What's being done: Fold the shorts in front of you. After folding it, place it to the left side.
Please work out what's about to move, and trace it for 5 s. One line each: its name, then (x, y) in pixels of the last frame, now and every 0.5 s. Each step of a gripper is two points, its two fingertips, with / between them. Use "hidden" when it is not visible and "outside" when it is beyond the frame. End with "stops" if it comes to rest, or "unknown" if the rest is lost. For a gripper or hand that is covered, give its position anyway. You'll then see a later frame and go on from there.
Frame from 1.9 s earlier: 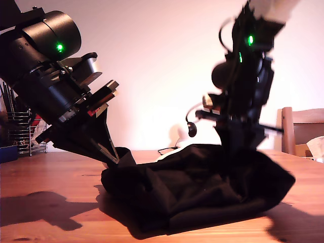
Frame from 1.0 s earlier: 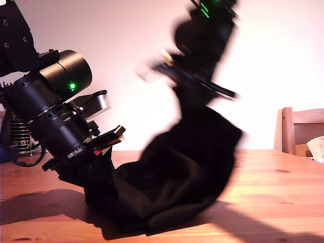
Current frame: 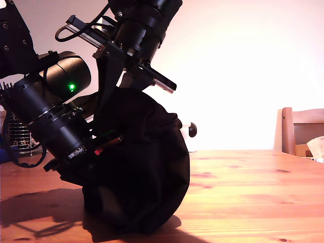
black shorts with white trim: (137, 162) (120, 167) (118, 170) (111, 186) (99, 191) (88, 190) (78, 189) (69, 187) (65, 187) stops
left gripper: (117, 200)/(119, 196) (100, 183)/(102, 179) (82, 177)/(85, 174) (35, 107)/(37, 104) (20, 93)/(22, 90) (16, 95)/(18, 92) (13, 98)/(15, 95) (9, 101)/(11, 98) (21, 121)/(23, 118) (43, 154)/(45, 151) (52, 167)/(55, 164)
right gripper: (96, 119)/(102, 119) (97, 117)/(102, 118) (95, 116)/(100, 117) (77, 173)/(87, 168) (49, 192)/(79, 179) (31, 173)/(70, 164) (21, 136)/(61, 140) (11, 99)/(51, 115) (44, 98)/(74, 113) (107, 121)/(118, 126) (135, 126)/(139, 127)

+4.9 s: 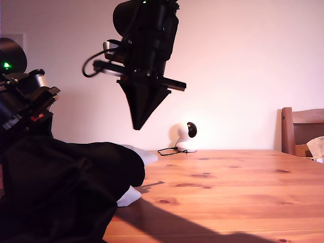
black shorts with white trim: (66, 188) (66, 188) (66, 188) (62, 189) (61, 189) (66, 190) (71, 191) (72, 191) (69, 191) (66, 185) (62, 179)
left gripper: (52, 167)/(55, 164) (52, 167)/(54, 164) (51, 166)/(54, 163) (48, 183)/(50, 180) (47, 188)/(50, 185) (55, 188)/(57, 185) (64, 188)/(67, 185) (70, 190)/(73, 187) stops
right gripper: (135, 129)/(139, 130) (135, 115)/(138, 115) (163, 85)/(161, 84) (171, 102)/(168, 99) (160, 146)/(157, 142) (149, 177)/(146, 173) (149, 200)/(145, 196) (151, 212)/(146, 207) (138, 210)/(134, 205) (119, 181)/(117, 177) (103, 145)/(100, 141)

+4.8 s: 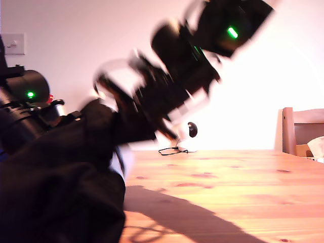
black shorts with white trim: (63, 179) (60, 178) (58, 177) (56, 179) (54, 186) (54, 194) (58, 192) (60, 192) (61, 192) (62, 192) (56, 196)
left gripper: (74, 189)/(77, 186) (64, 189)/(67, 186) (54, 183)/(56, 180) (41, 154)/(43, 151) (27, 109)/(30, 106) (28, 98)/(31, 95) (30, 94)/(32, 91) (30, 96)/(32, 93) (45, 101)/(48, 97) (85, 154)/(89, 150) (76, 186)/(80, 183)
right gripper: (107, 146)/(105, 142) (95, 144)/(93, 140) (86, 143)/(84, 139) (77, 140)/(75, 136) (61, 145)/(59, 141) (58, 176)/(56, 171) (73, 191)/(70, 185) (78, 173)/(76, 168) (80, 135)/(77, 130) (128, 119)/(125, 116) (141, 121)/(138, 118)

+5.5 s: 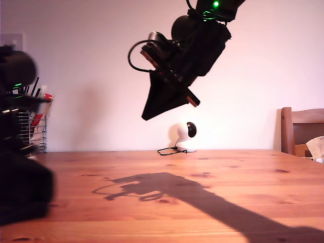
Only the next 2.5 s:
left gripper: (19, 187)/(23, 184) (2, 157)/(4, 154) (36, 119)/(39, 116) outside outside outside
right gripper: (146, 120)/(142, 117) (142, 112)/(139, 109) (152, 121)/(149, 118) (175, 107)/(172, 104) (197, 70)/(195, 67) (220, 33)/(218, 30)

